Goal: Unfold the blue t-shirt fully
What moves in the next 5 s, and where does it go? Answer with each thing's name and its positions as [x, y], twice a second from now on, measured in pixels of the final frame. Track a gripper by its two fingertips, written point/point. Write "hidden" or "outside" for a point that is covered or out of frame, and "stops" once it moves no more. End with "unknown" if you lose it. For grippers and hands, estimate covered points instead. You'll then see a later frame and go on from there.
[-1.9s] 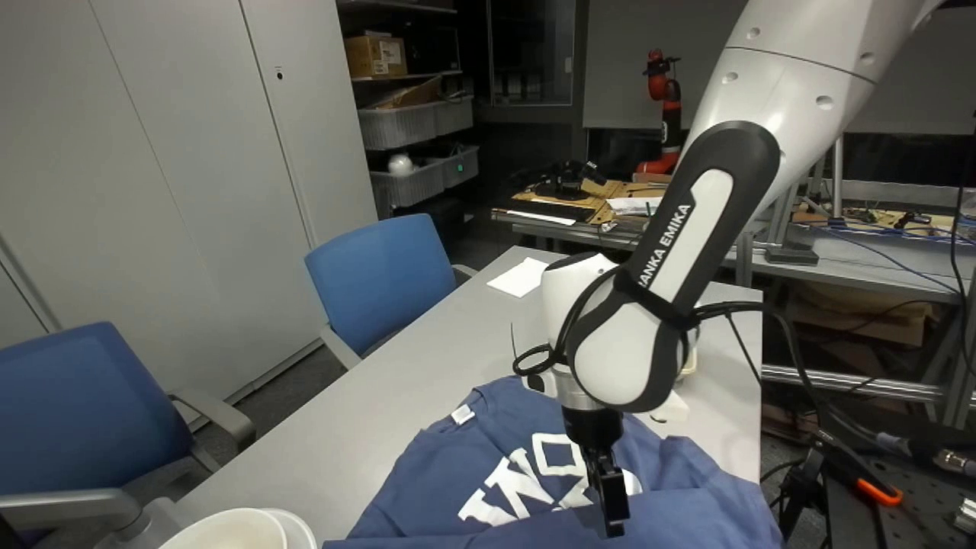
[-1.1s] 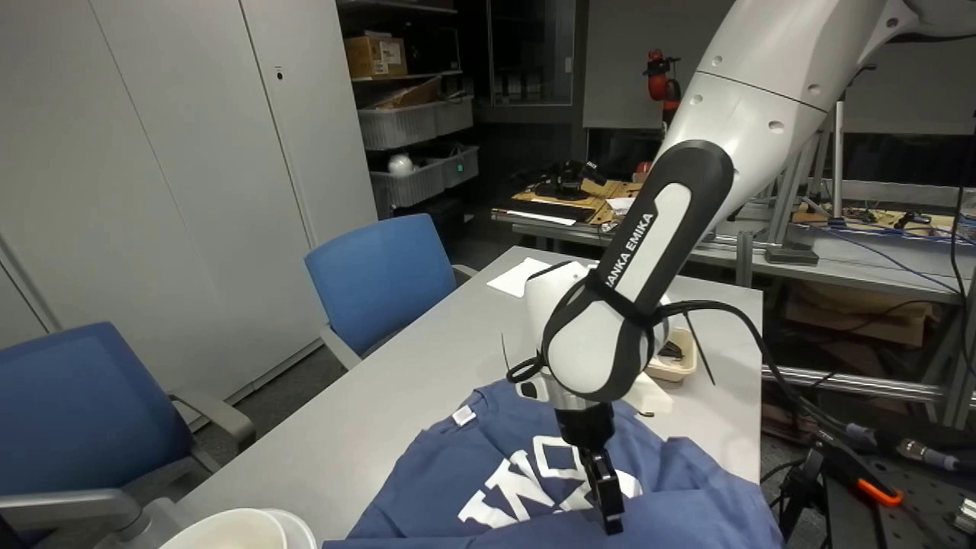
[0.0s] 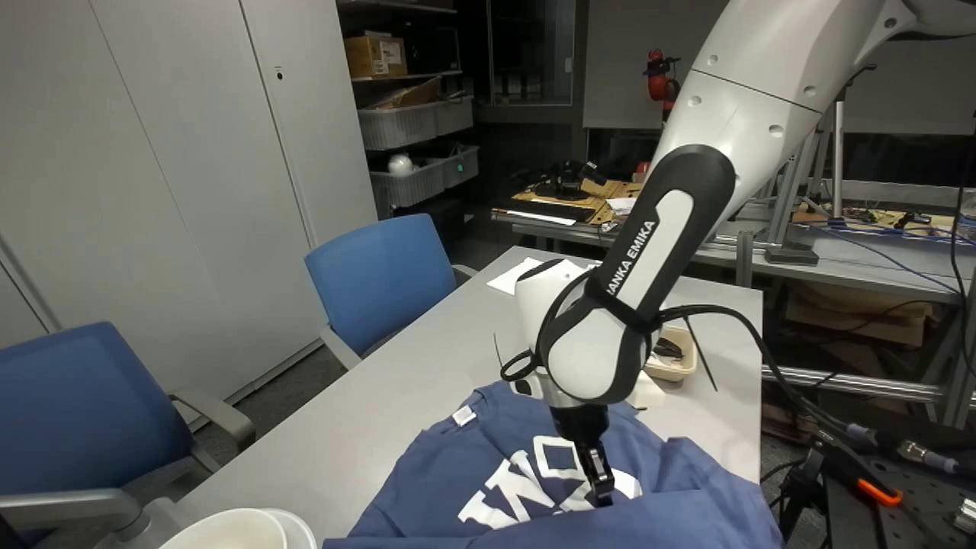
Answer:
gripper: [606, 503]/[606, 503] [601, 495]/[611, 515] [603, 484]/[625, 527] [617, 519]/outside outside outside [602, 545]/outside outside [641, 528]/outside [666, 517]/outside [676, 510]/[682, 521]

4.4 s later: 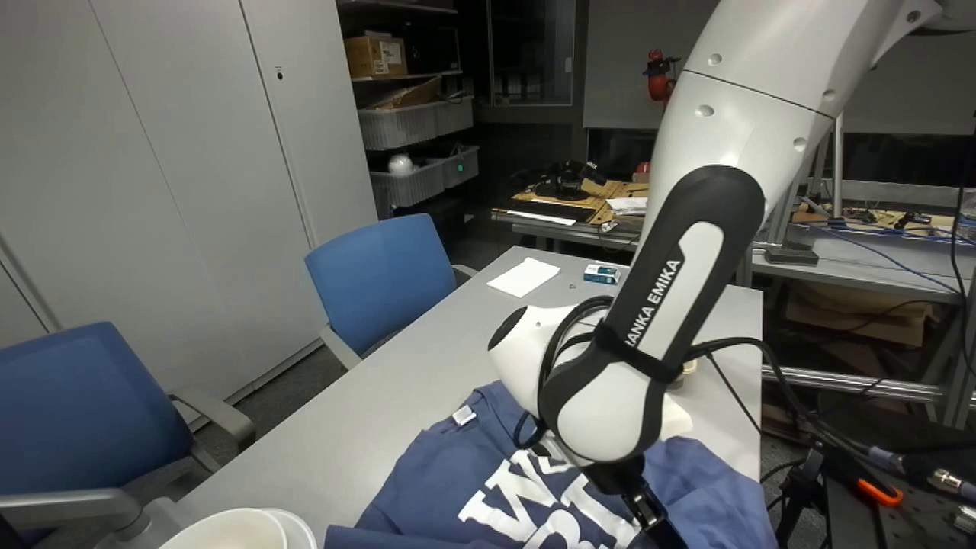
gripper: [661, 518]/outside [677, 512]/[688, 529] [658, 486]/[658, 487] [637, 484]/[652, 507] [617, 482]/[648, 533] [618, 499]/outside [639, 521]/[654, 546] [640, 534]/[641, 536] outside outside outside

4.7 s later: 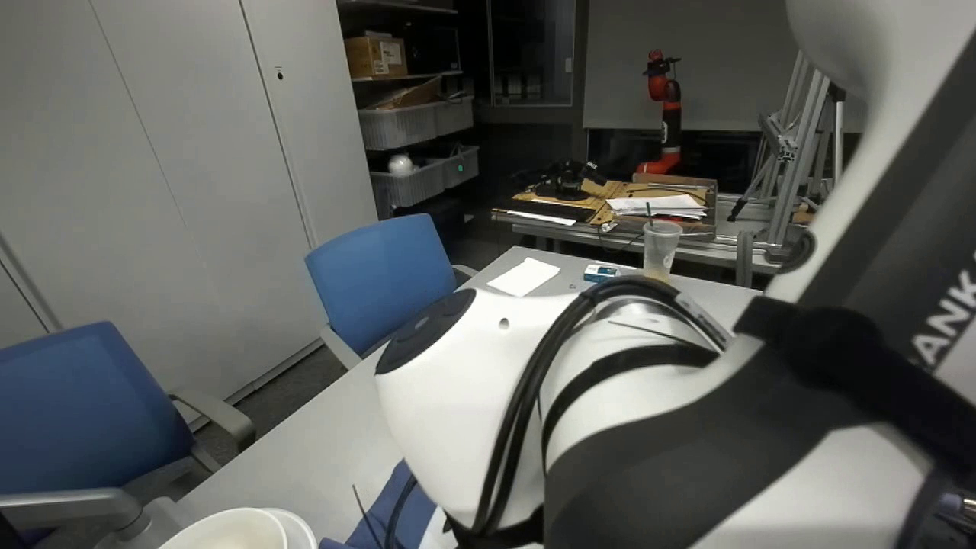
blue t-shirt: [555, 491] [555, 491] [555, 491] [555, 491] [555, 491] [553, 490] [544, 484] [536, 478] [531, 473] stops
gripper: outside outside [540, 536]/outside [529, 477]/[517, 538] [533, 447]/[502, 490] [544, 447]/[503, 477] [528, 438]/[486, 467] [497, 419]/[460, 449] [484, 405]/[452, 436] [507, 398]/[475, 430] [533, 379]/[500, 410]

